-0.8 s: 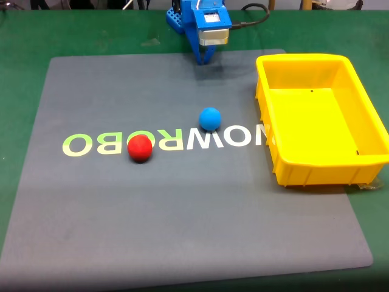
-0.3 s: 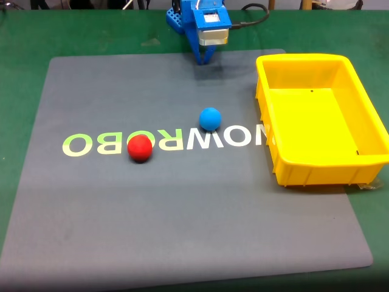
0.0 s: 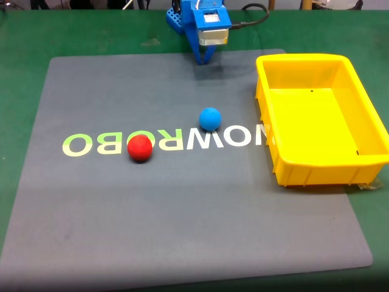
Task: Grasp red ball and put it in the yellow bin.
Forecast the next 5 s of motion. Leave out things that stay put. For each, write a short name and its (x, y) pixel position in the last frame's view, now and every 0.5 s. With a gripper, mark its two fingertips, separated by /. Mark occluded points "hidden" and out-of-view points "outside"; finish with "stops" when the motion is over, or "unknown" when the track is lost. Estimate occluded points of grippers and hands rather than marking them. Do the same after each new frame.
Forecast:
red ball: (140, 148) (140, 148) (140, 148) (140, 148) (139, 148) (137, 147) (182, 127) (258, 93) (334, 59) (333, 80) (321, 110)
blue gripper: (200, 64)/(205, 63) (184, 50)/(211, 52) (153, 64)/(193, 70) (120, 112)/(159, 122) (120, 140)/(154, 149) (124, 153)/(148, 158) (172, 139)/(192, 140) (251, 106)/(270, 104) (329, 74)/(347, 69) (332, 75)/(356, 66) (313, 77)/(345, 65)

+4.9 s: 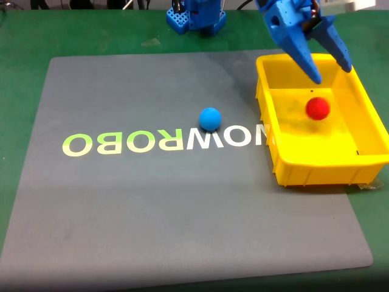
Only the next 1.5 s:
red ball: (318, 108) (334, 117) (341, 121) (341, 121)
blue gripper: (318, 83)/(349, 71) (292, 52)/(328, 42) (249, 50)/(275, 43) (194, 66)/(201, 66)

